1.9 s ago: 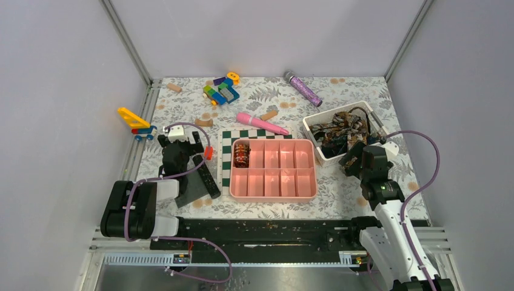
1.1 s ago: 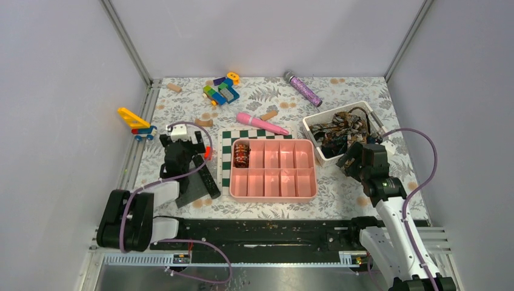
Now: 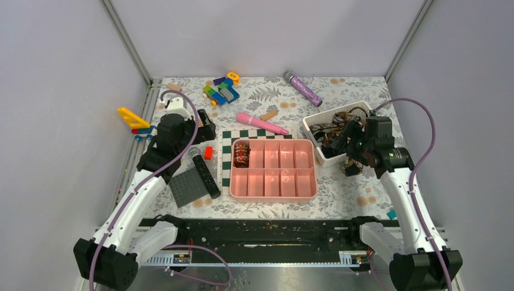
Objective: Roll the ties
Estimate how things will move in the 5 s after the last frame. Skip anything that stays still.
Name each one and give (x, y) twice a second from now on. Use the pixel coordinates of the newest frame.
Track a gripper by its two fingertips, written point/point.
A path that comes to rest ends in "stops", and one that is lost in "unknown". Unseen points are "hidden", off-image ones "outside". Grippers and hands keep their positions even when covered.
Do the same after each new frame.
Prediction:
pink divided tray: (273, 170) (273, 170) (273, 170) (273, 170) (273, 170) (273, 170) (273, 170) (273, 170) (267, 152) (233, 114) (198, 95)
rolled red patterned tie: (242, 154) (242, 154) (242, 154) (242, 154) hidden hidden hidden hidden (230, 145) (203, 130) hidden
robot's left gripper: (190, 129)/(214, 125) (186, 130)/(210, 126) (208, 140)/(230, 140) (256, 148)/(272, 161) (277, 157)/(282, 176) (276, 163)/(278, 178) (274, 170)/(275, 177) (275, 173)/(275, 173) (270, 161)/(270, 162) (238, 112)/(238, 112) (193, 96)/(193, 96)
robot's right gripper: (333, 144)/(351, 153) (320, 150)/(336, 156) (312, 165)/(326, 169) (316, 162)/(331, 166) (327, 161)/(343, 166) (329, 163)/(345, 168) (329, 163)/(345, 168) (330, 162)/(346, 168) (330, 161)/(347, 167) (329, 158)/(345, 165) (326, 159)/(342, 166)

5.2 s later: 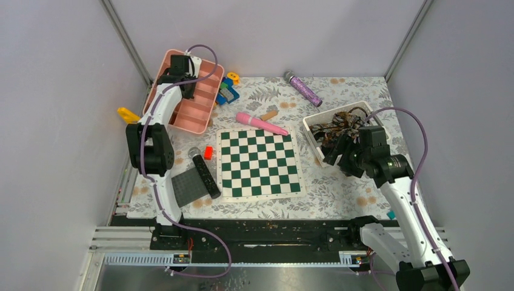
pink divided tray: (185, 92) (179, 89) (176, 89) (180, 93) (184, 98) (187, 102) (191, 107) stops
blue and grey toy brick: (229, 94) (229, 94) (230, 94) (233, 96) (236, 97) (240, 97) stops
wooden arch block: (204, 123) (204, 123) (206, 123) (210, 123) (214, 124) (217, 124) stops
robot's left gripper: (185, 94)/(186, 94) (177, 89)/(178, 89) (174, 92)/(175, 92) (174, 96)/(174, 96) (185, 100)/(186, 101) (188, 102)/(192, 104) (185, 101)/(194, 104) (197, 97)/(215, 99) (194, 94)/(212, 98) (192, 96)/(208, 101) (189, 98)/(206, 104)
robot's right gripper: (325, 160)/(341, 167) (322, 160)/(338, 168) (321, 161)/(338, 168) (321, 161)/(337, 168) (320, 161)/(337, 169) (320, 161)/(336, 169) (320, 158)/(336, 166) (321, 149)/(339, 157) stops

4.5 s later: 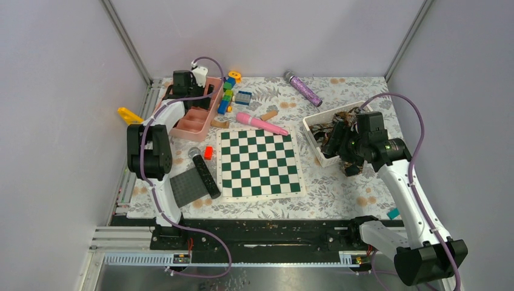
robot's left gripper: (191, 96)/(208, 101) (189, 98)/(206, 104) (189, 92)/(206, 99) (186, 94)/(203, 100) (187, 101)/(204, 106) (184, 93)/(204, 93) (202, 102)/(223, 102) (203, 111)/(224, 111) stops
robot's right gripper: (323, 150)/(341, 157) (323, 150)/(342, 157) (323, 150)/(342, 157) (326, 149)/(346, 156) (342, 140)/(362, 151) (345, 134)/(364, 146) (341, 133)/(355, 142) (355, 131)/(372, 141) (357, 131)/(372, 139) (351, 135)/(364, 143) (346, 145)/(346, 145)

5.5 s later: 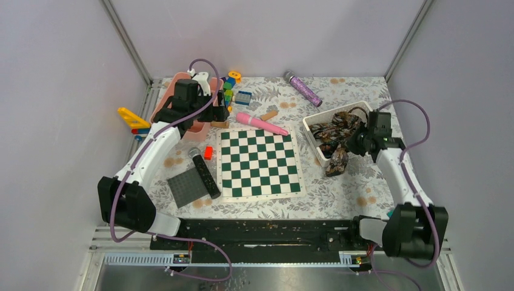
long brown floral tie: (339, 139) (342, 154) (344, 156) (344, 156) (343, 151) (332, 129) (305, 118) (296, 136) (291, 159) (288, 178) (288, 178)
white plastic basket: (345, 133) (345, 133) (345, 133) (345, 133) (345, 133) (345, 133) (345, 133) (345, 133) (345, 133) (343, 132) (334, 128)
heap of dark patterned ties: (342, 137) (342, 137) (342, 137) (342, 137) (342, 137) (344, 138) (345, 137) (345, 137) (345, 137) (343, 136) (333, 131)
robot's left gripper: (208, 112)/(228, 113) (209, 113)/(229, 114) (210, 114)/(230, 115) (210, 114)/(230, 115) (210, 114)/(230, 115) (212, 110)/(231, 109) (204, 104)/(224, 105) (193, 114)/(215, 115) (182, 116)/(206, 115) (184, 117)/(208, 116) (186, 120)/(210, 119)
robot's right gripper: (343, 145)/(343, 145) (343, 166)/(354, 178) (348, 138)/(362, 153) (347, 143)/(355, 151) (349, 147)/(349, 147) (329, 108)/(329, 108) (294, 85)/(294, 85) (251, 69)/(251, 69) (290, 162)/(294, 162) (319, 138)/(336, 143) (343, 147)/(356, 156)

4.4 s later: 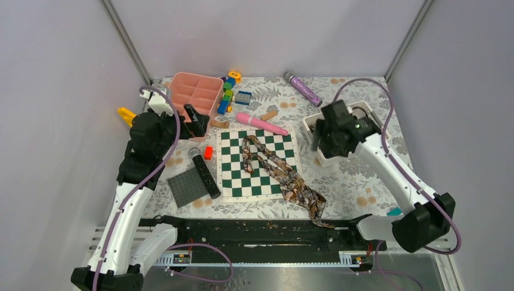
white plastic basket: (345, 133) (336, 129) (326, 125) (308, 110) (291, 93) (288, 88) stops
heap of dark patterned ties: (345, 137) (335, 132) (325, 127) (307, 112) (291, 95) (288, 90) stops
purple glitter microphone: (303, 89) (303, 89) (303, 89) (287, 84) (267, 77) (263, 75) stops
flat wooden block: (268, 115) (268, 115) (268, 115) (265, 110) (257, 98) stops
robot's left gripper: (184, 117)/(208, 115) (186, 119)/(210, 119) (187, 121)/(210, 120) (187, 121)/(210, 121) (186, 125)/(210, 124) (186, 127)/(209, 126) (194, 126)/(215, 122) (215, 138)/(233, 135) (216, 140)/(234, 136) stops
robot's right gripper: (314, 150)/(332, 153) (342, 146)/(356, 155) (337, 147)/(339, 149) (309, 130)/(309, 131) (292, 110)/(293, 112) (286, 100)/(298, 113) (308, 131)/(322, 143) (297, 165)/(311, 171) (302, 176)/(316, 188) (319, 180)/(336, 193) (325, 163)/(339, 176)

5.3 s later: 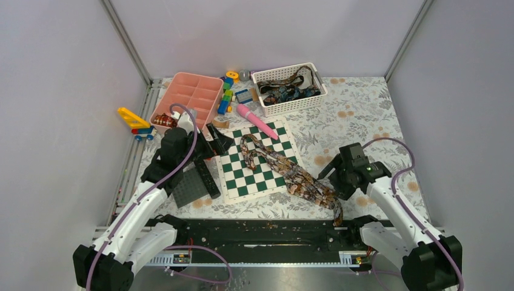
long brown floral tie: (295, 175) (295, 175) (295, 175) (311, 157) (320, 145) (322, 147) (321, 151) (314, 146) (297, 134) (280, 122) (228, 73)
robot's left gripper: (215, 143)/(233, 140) (215, 145)/(233, 141) (215, 145)/(233, 141) (215, 145)/(233, 141) (225, 140)/(241, 135) (254, 146)/(270, 142) (260, 151)/(272, 149) (263, 151)/(263, 151) (250, 114)/(250, 114) (236, 30)/(236, 30) outside
robot's right gripper: (319, 178)/(333, 192) (319, 191)/(334, 203) (327, 196)/(328, 196) (335, 160)/(335, 160) (348, 136)/(348, 136) (349, 139)/(349, 139) (347, 143)/(347, 143) (350, 146)/(350, 146) (350, 156)/(350, 156) (321, 158)/(330, 161) (312, 139)/(327, 140)

